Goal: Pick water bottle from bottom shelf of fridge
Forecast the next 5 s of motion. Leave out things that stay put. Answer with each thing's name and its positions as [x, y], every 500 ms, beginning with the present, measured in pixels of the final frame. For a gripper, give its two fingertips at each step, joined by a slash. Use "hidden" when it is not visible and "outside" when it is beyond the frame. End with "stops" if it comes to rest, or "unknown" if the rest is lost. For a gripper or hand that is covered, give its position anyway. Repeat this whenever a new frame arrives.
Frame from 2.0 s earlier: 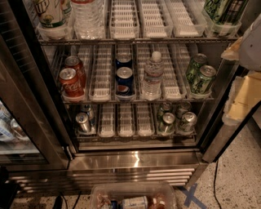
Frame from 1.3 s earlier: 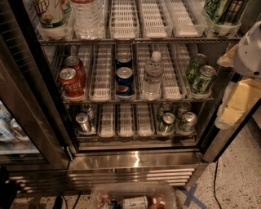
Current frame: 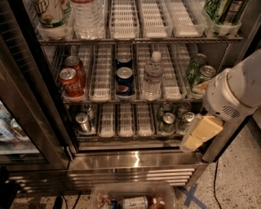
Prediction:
robot gripper with yellow fingers: [183, 150]/[192, 90] [163, 146]/[182, 91] [155, 142]/[180, 91] [153, 137]/[181, 91] [148, 125]/[184, 88] [145, 114]/[189, 84] [145, 105]/[194, 79] [144, 102]/[189, 77] [143, 98]/[184, 76] [142, 95]/[179, 74] [142, 91]/[176, 74]

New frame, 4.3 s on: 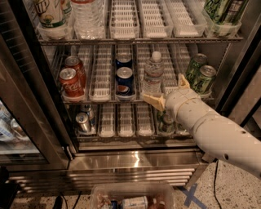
robot gripper with yellow fingers: [142, 96]/[181, 74] [142, 92]/[177, 74] [141, 89]/[174, 73] [141, 87]/[171, 74] [142, 84]/[167, 74] [141, 83]/[164, 74] [138, 82]/[162, 73] [138, 82]/[161, 74] stops

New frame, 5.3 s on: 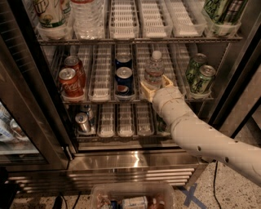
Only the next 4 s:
clear water bottle with white cap: [153, 76] [156, 73] [157, 72] [157, 72] [157, 73] [156, 77] [153, 79] [150, 84] [148, 96]
robot gripper with yellow fingers: [142, 82]/[163, 76] [143, 77]/[167, 71] [144, 76]/[169, 70] [144, 78]/[169, 72] [144, 79]/[169, 73] [142, 82]/[167, 76] [139, 85]/[165, 78] [136, 91]/[162, 83] [134, 104]/[160, 95]

